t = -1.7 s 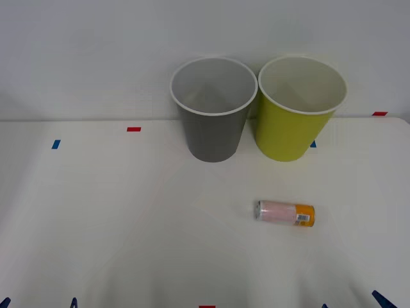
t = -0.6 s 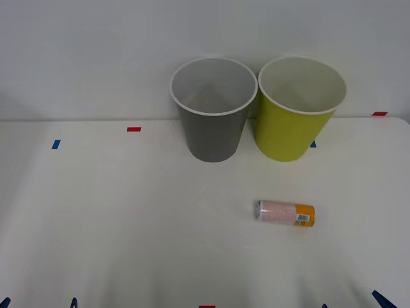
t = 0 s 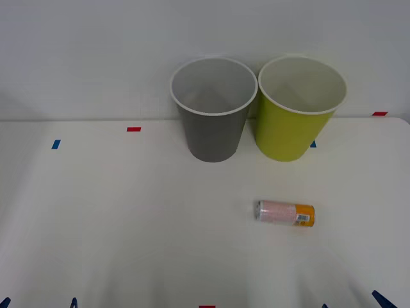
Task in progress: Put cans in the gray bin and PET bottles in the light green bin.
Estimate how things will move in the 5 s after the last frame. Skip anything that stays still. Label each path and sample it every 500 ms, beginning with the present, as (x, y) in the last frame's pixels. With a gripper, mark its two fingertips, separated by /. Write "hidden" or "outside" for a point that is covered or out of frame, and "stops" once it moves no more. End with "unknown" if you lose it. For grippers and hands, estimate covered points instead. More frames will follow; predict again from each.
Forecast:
robot's right gripper: (327, 307)/(373, 294) (327, 307)/(373, 294) (327, 307)/(373, 294) (327, 307)/(373, 294) (326, 294)/(372, 282) (330, 265)/(372, 268) (330, 236)/(368, 244) (325, 233)/(356, 250) (320, 213)/(338, 248) (313, 197)/(318, 241) (297, 203)/(299, 247)

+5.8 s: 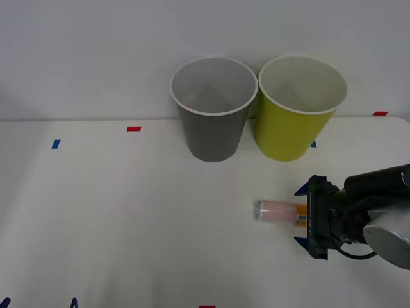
pink and orange can: (286, 213) (286, 213) (286, 213) (286, 213) (286, 216) (288, 214) (292, 204) (295, 190) (303, 169) (313, 154) (317, 138)
robot's right gripper: (296, 195)/(296, 235) (295, 192)/(294, 230) (290, 195)/(289, 231) (291, 203)/(290, 225) (290, 216)/(290, 216) (290, 214)/(290, 214) (296, 202)/(296, 203) (297, 182)/(297, 183) (305, 155)/(306, 155) (308, 139)/(309, 139) (311, 122)/(312, 122)

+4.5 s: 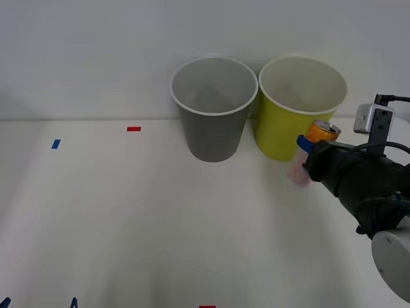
pink and orange can: (313, 153) (317, 136) (275, 96) (232, 55) (227, 45) (221, 34) hidden hidden hidden hidden hidden
robot's right gripper: (308, 138)/(309, 138) (312, 121)/(313, 121) (285, 71)/(286, 71) (224, 36)/(224, 36) (219, 20)/(220, 20) (211, 17)/(217, 17) (193, 20)/(234, 15) (193, 20)/(237, 15) (211, 29)/(259, 24) (264, 68)/(317, 63) (300, 102)/(356, 96)

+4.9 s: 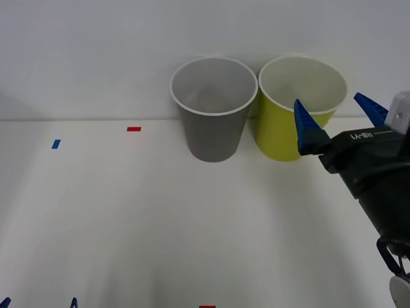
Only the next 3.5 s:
robot's right gripper: (296, 97)/(352, 91) (315, 146)/(367, 138) (318, 173)/(369, 166) (328, 207)/(379, 198) (336, 256)/(387, 247) (333, 284)/(380, 277) (333, 293)/(380, 285) (333, 294)/(380, 285)

